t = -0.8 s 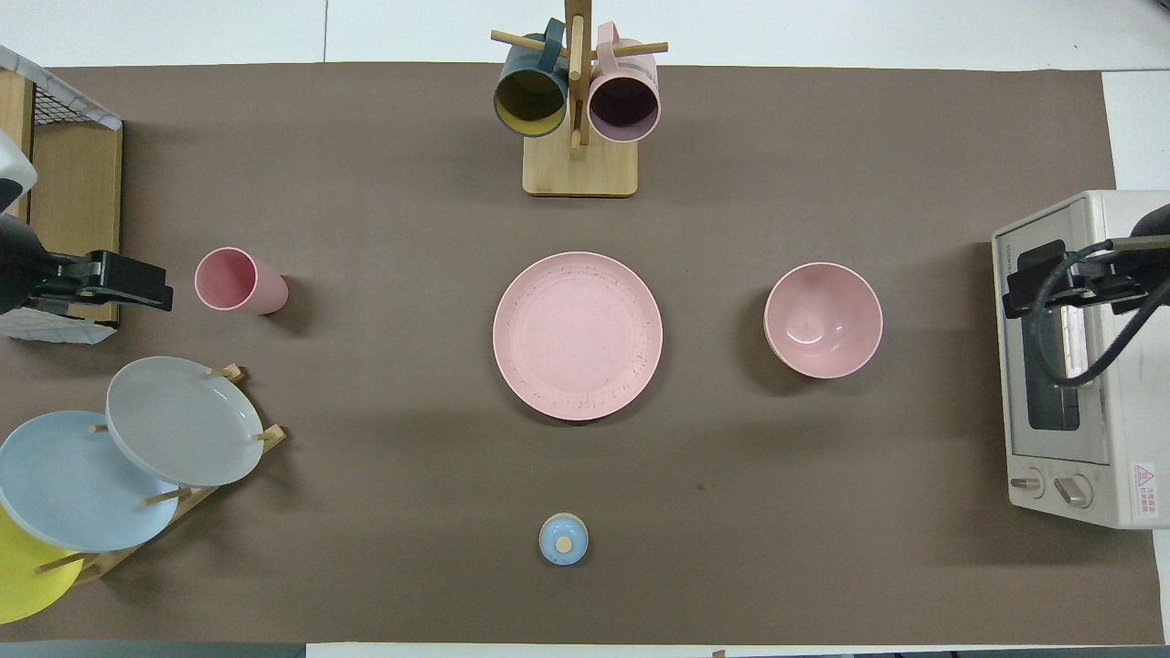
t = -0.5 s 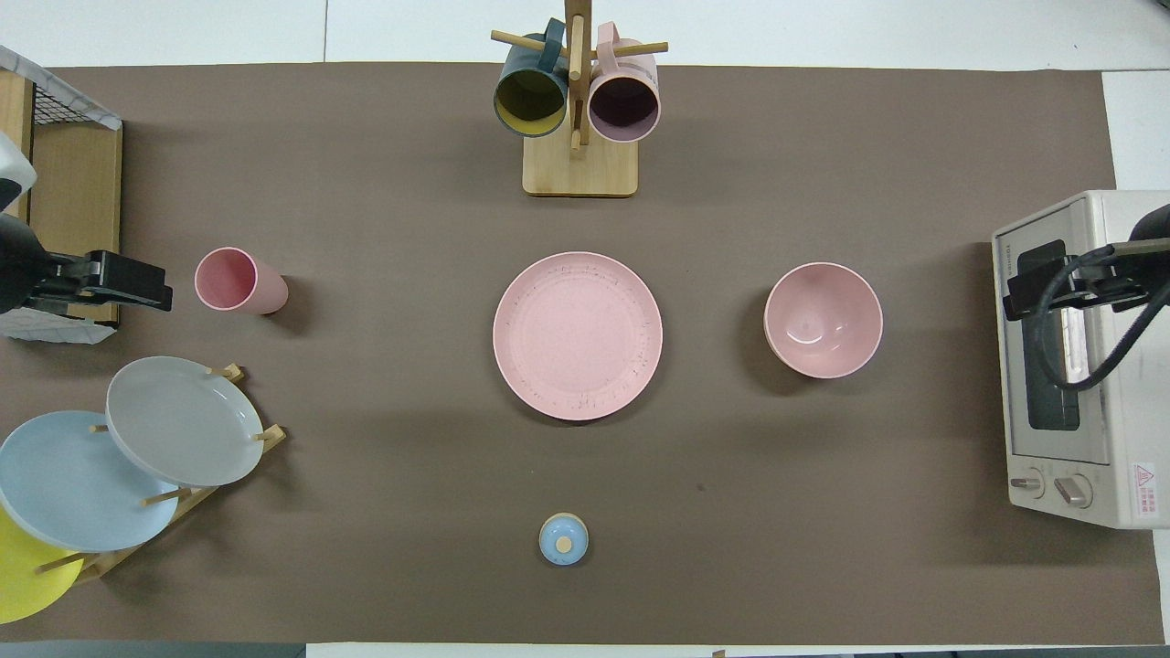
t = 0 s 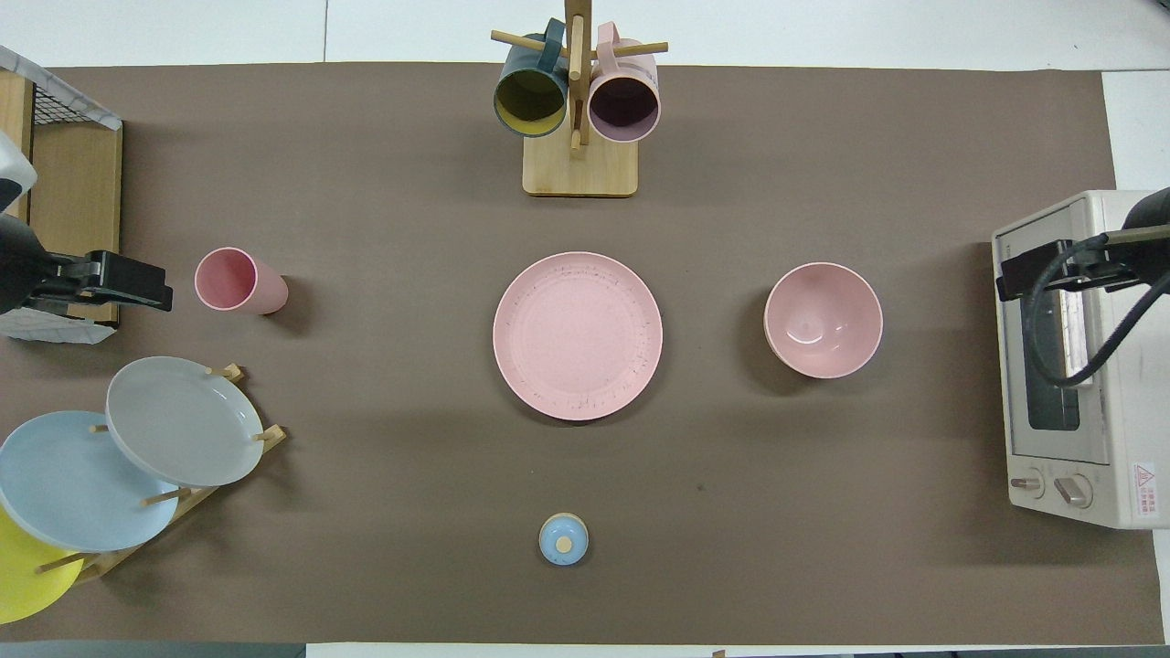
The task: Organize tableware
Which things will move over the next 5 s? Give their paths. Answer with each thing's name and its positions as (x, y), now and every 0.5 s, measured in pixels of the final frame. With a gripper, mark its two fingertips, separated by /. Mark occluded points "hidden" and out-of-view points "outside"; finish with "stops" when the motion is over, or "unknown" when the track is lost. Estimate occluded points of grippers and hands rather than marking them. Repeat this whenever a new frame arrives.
pink bowl: (823, 320) (823, 320) (823, 320) (825, 324) (763, 297) (636, 315) (599, 331) (581, 342) stops
pink handleless cup: (239, 281) (239, 281) (239, 281) (239, 281) (239, 281) (239, 281) (239, 281) (239, 281) (241, 282) (235, 271) (233, 256)
robot's left gripper: (157, 296)/(57, 300) (150, 296)/(50, 301) (149, 296)/(50, 301) (149, 296)/(50, 301) (156, 284)/(58, 291) (279, 238)/(205, 248) (285, 234)/(214, 246) (300, 254)/(232, 270) (293, 272)/(254, 279) (265, 267)/(262, 267) (331, 230)/(327, 231)
robot's right gripper: (957, 252)/(866, 265) (810, 306)/(741, 315) (788, 328)/(751, 335) (773, 334)/(769, 334) (687, 306)/(683, 307) (520, 328)/(516, 329) (521, 335)/(517, 335) (535, 340)/(521, 340) (625, 272)/(548, 275) (876, 241)/(780, 251) (1048, 265)/(949, 278)

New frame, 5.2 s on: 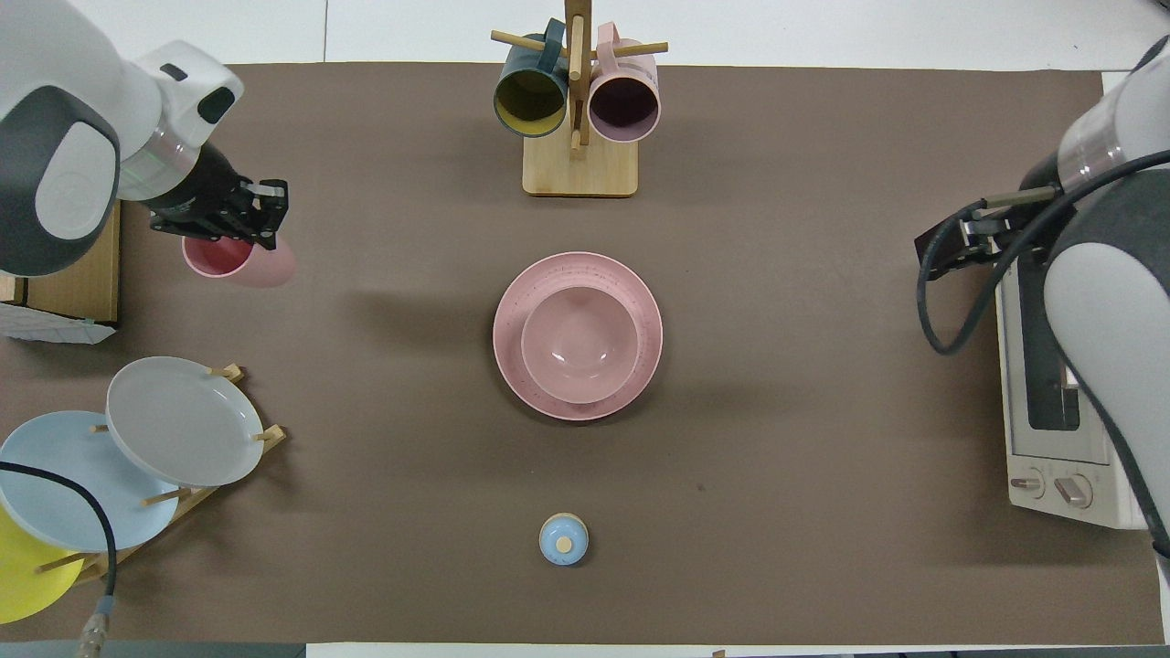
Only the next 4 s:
pink handleless cup: (236, 252) (572, 307) hidden hidden (580, 338) stops
robot's left gripper: (474, 239)/(470, 241) (595, 293)/(592, 294) (599, 310)/(595, 312) (602, 316)/(598, 318) (604, 282)/(548, 312) (336, 229)/(246, 269) (166, 289)/(69, 309) (165, 313)/(65, 328) (153, 308)/(49, 317)
robot's right gripper: (1054, 280)/(962, 296) (1062, 294)/(971, 311) (1071, 303)/(980, 318) (1090, 305)/(998, 319) (1099, 306)/(1006, 318) (1103, 305)/(1009, 318) (1100, 304)/(1006, 318) (1100, 305)/(1007, 318) (1111, 297)/(1015, 311)

